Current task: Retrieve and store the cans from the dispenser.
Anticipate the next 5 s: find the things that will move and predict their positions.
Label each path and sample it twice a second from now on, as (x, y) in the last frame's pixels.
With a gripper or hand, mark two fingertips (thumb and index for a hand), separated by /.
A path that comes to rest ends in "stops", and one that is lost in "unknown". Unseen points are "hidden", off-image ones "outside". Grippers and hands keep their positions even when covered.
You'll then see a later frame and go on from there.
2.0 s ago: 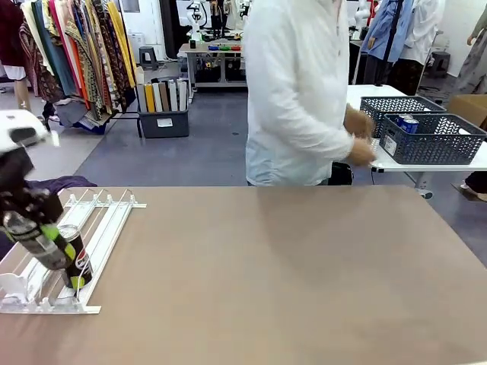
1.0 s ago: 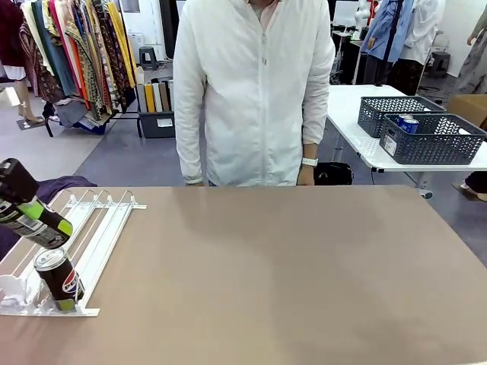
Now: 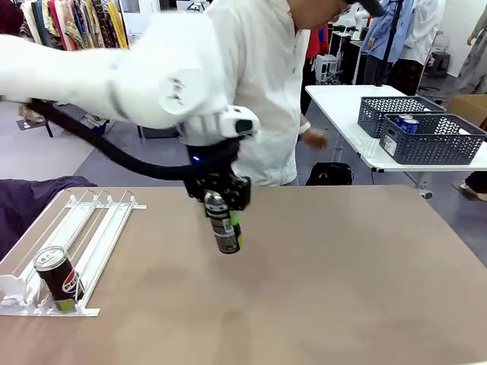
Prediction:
black Pepsi can: (223, 224) (245, 250) (247, 255) (248, 255) (248, 255) (248, 255) (248, 255) (248, 255) (248, 255) (248, 255) (262, 245)
dark gray plastic basket: (401, 117) (401, 117) (404, 109) (415, 91) (414, 168) (388, 223) (386, 228) stops
human hand on the left: outside outside (370, 105)/(374, 113) (387, 86)/(395, 92) (361, 138)/(363, 151) (318, 170)/(316, 188) (262, 179)/(258, 190) (226, 188)/(221, 195) (234, 183)/(228, 189) (250, 185)/(240, 198) (270, 210)/(261, 224)
human hand on the right: (318, 144)/(324, 149) (357, 95)/(367, 93) (361, 94)/(369, 94) (373, 80)/(381, 79) (390, 132)/(398, 138) (378, 174)/(389, 180) (325, 180)/(333, 185) (301, 186)/(308, 191) (301, 188)/(307, 194) (309, 187)/(314, 193) (330, 187)/(335, 193)
robot's left gripper: (234, 222)/(211, 215) (260, 253)/(238, 244) (258, 258)/(236, 248) (265, 247)/(232, 232) (249, 204)/(213, 198) (88, 128)/(72, 156) outside outside outside outside/(0, 192) (54, 182)/(23, 199)

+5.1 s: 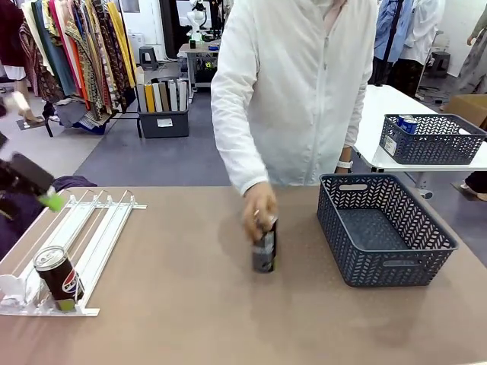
black Pepsi can: (265, 243) (304, 228) (343, 214) (374, 203) stops
black Pepsi can: (59, 278) (59, 278) (59, 278) (59, 278) (59, 278) (59, 278) (59, 278) (51, 260) (24, 215) (4, 190) (5, 195)
human hand on the left: (274, 215)/(266, 230) (280, 197)/(271, 210) (285, 179)/(276, 189) (284, 168)/(275, 176) (253, 183)/(248, 190) (247, 188)/(242, 196) (249, 186)/(244, 193) (245, 184)/(240, 192) (240, 187)/(235, 195) (234, 191)/(229, 198) (231, 191)/(226, 198)
human hand on the right: (334, 187)/(339, 193) (337, 188)/(343, 194) (341, 189)/(346, 195) (344, 190)/(349, 196) (346, 190)/(351, 196) (345, 190)/(350, 196) (342, 189)/(347, 195) (337, 189)/(343, 195) (330, 189)/(335, 195) (322, 188)/(328, 195) (317, 185)/(323, 193)
robot's left gripper: (58, 198)/(21, 207) (52, 224)/(10, 218) (61, 239)/(19, 232) (71, 262)/(26, 261) (77, 264)/(33, 266) (76, 266)/(33, 268) (70, 271)/(41, 272) (69, 265)/(39, 266) (28, 199)/outside outside outside

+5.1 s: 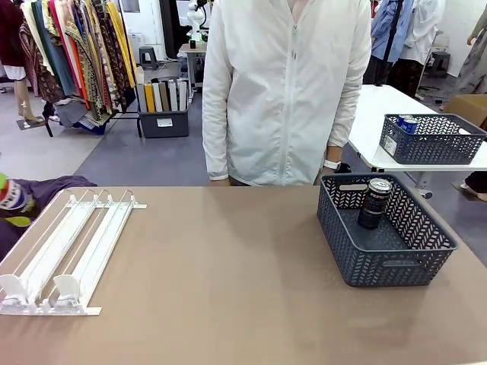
black Pepsi can: (5, 196) (148, 204) (176, 217) (205, 230) (234, 243) (234, 243) (234, 243) (234, 243) (263, 232) (310, 215) (349, 201)
human hand on the left: (231, 191)/(226, 198) (231, 191)/(226, 198) outside outside outside outside (243, 178)/(240, 184) (247, 207)/(237, 217) (277, 215)/(267, 228) (322, 196)/(321, 208) (348, 181)/(354, 193)
human hand on the right: (316, 185)/(322, 193) (316, 185)/(322, 193) (316, 185)/(322, 194) (317, 186)/(323, 194) (317, 186)/(323, 195) (318, 187)/(324, 195) (318, 188)/(324, 195) (320, 184)/(326, 192) (325, 181)/(330, 189) (330, 180)/(335, 187) (336, 180)/(340, 187)
robot's left gripper: outside (164, 199)/(137, 196) (244, 227)/(221, 218) (247, 233)/(225, 226) (247, 235)/(223, 227) (254, 223)/(220, 214) (224, 172)/(187, 173) (83, 145)/(63, 174) (9, 169)/(18, 209) (13, 175)/(22, 214) (10, 173)/(19, 213)

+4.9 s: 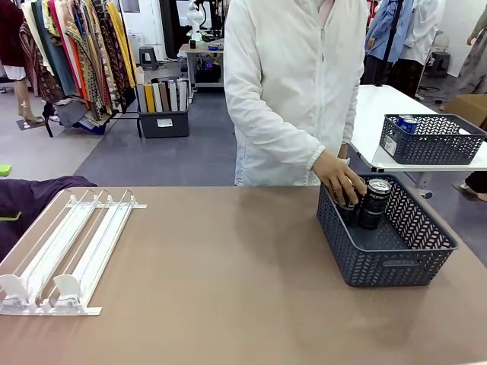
black Pepsi can: (374, 203) (374, 203) (374, 203) (374, 203) (374, 203) (378, 164) (385, 104) (384, 95) (380, 118) stops
black Pepsi can: (348, 201) (349, 200) (350, 200) (350, 200) (349, 199) (359, 162) (381, 101) (388, 91) (383, 115) stops
dark gray plastic basket: (385, 230) (385, 230) (385, 230) (385, 230) (385, 229) (398, 181) (414, 106) (412, 92) (400, 116) stops
human hand on the left: (358, 180)/(364, 192) (310, 184)/(311, 194) (261, 187)/(257, 195) (291, 179)/(286, 193) (323, 178)/(321, 199) (352, 152)/(358, 169) (387, 95)/(398, 103) (392, 86)/(402, 90) (381, 110)/(387, 116) (313, 167)/(310, 175) (241, 189)/(235, 197)
human hand on the right: (335, 179)/(339, 186) (339, 184)/(344, 190) (343, 188)/(348, 195) (371, 176)/(378, 182) (387, 171)/(398, 178) (374, 138)/(386, 141) (370, 83)/(381, 81) (366, 76)/(376, 74) (358, 97)/(366, 98) (325, 146)/(331, 150) (305, 179)/(312, 182)

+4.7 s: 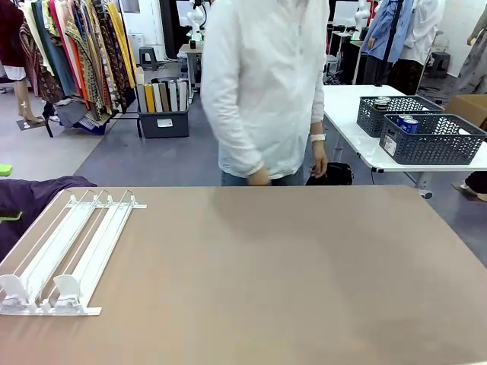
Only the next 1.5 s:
human hand on the left: (269, 184)/(263, 192) (221, 192)/(216, 200) (229, 190)/(224, 198) (234, 195)/(228, 203)
human hand on the right: (314, 173)/(320, 176) (299, 183)/(307, 186) (323, 187)/(330, 192) (319, 193)/(325, 199)

